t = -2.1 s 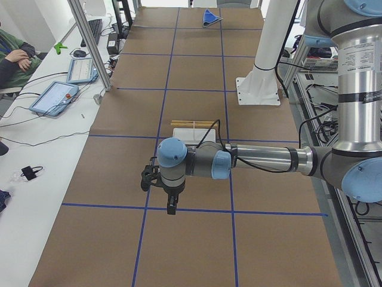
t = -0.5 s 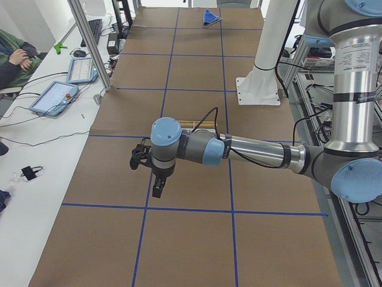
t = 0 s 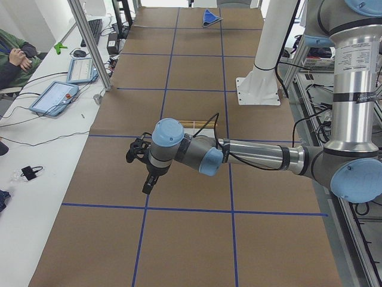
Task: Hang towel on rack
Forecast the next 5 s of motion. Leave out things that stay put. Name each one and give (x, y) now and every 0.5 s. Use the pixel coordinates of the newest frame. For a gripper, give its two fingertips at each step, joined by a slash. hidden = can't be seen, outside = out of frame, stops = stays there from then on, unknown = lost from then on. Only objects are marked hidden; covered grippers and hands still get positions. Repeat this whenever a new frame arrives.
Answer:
blue towel: (211, 18) (211, 18) (211, 18) (211, 18) (211, 18) (211, 18) (210, 19) (210, 20) (206, 22) (193, 28) (182, 35)
robot's left gripper: (148, 190)/(158, 171) (151, 192)/(161, 174) (151, 193)/(162, 174) (152, 194)/(163, 175) (153, 195)/(164, 176) (155, 195)/(165, 177) (155, 196)/(165, 177) (155, 196)/(166, 178) (154, 195)/(165, 176) (149, 186)/(162, 169) (148, 169)/(160, 151)
robot's right gripper: (191, 7)/(188, 1) (203, 14)/(199, 9) (207, 18)/(203, 12) (207, 21)/(203, 15) (207, 23)/(203, 17) (208, 25)/(203, 19) (206, 25)/(204, 23) (204, 24)/(204, 24) (197, 25)/(197, 25) (182, 26)/(182, 26) (170, 25)/(170, 25)

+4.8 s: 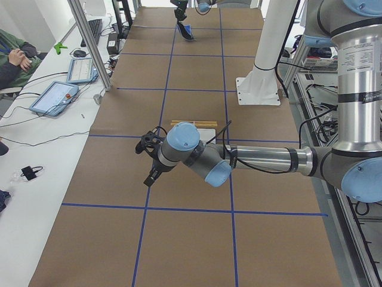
blue towel: (186, 32) (178, 39) (170, 47) hidden hidden (175, 72) (175, 72) (175, 72) (175, 72) (174, 75) (173, 78)
robot's left gripper: (148, 176)/(161, 159) (149, 153)/(157, 133) (150, 120)/(152, 101) (157, 90)/(153, 73) (167, 79)/(160, 65) (176, 72)/(167, 59) (177, 65)/(171, 56) (177, 64)/(172, 57) (175, 60)/(174, 60) (173, 59)/(173, 59) (172, 62)/(172, 62)
robot's right gripper: (175, 25)/(175, 25) (166, 26)/(165, 26) (162, 35)/(162, 35) (166, 45)/(165, 45) (174, 53)/(173, 53) (176, 56)/(175, 56) (176, 56)/(176, 56) (176, 56)/(176, 56) (176, 55)/(176, 55) (176, 53)/(173, 51) (171, 42)/(167, 38)

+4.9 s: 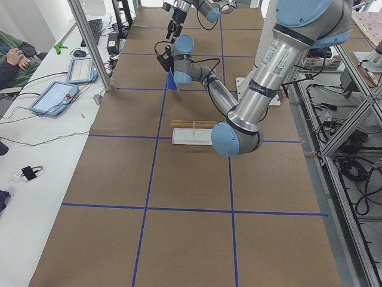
blue towel: (173, 77) (176, 81) (177, 91) (177, 99) hidden hidden hidden (169, 121) (171, 123) (174, 124) (175, 124)
robot's left gripper: (172, 61)/(171, 61) (175, 67)/(175, 66) (177, 80)/(177, 80) (177, 80)/(177, 80) (178, 82)/(178, 82) (169, 99)/(169, 99) (170, 115)/(171, 115) (174, 114)/(174, 114) (178, 114)/(179, 114) (182, 124)/(184, 120) (175, 134)/(184, 119)
robot's right gripper: (172, 43)/(168, 39) (166, 33)/(162, 29) (162, 26)/(157, 21) (162, 21)/(157, 16) (161, 20)/(157, 14) (162, 13)/(157, 8) (171, 8)/(166, 3) (175, 5)/(170, 1) (176, 4)/outside (181, 3)/outside (189, 2)/outside

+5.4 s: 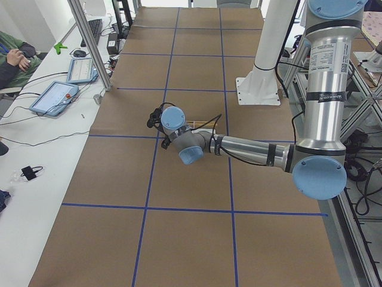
robot's left gripper: (167, 145)/(176, 130) (146, 174)/(158, 158) (146, 202)/(157, 183) (165, 218)/(174, 197) (171, 219)/(178, 198) stops

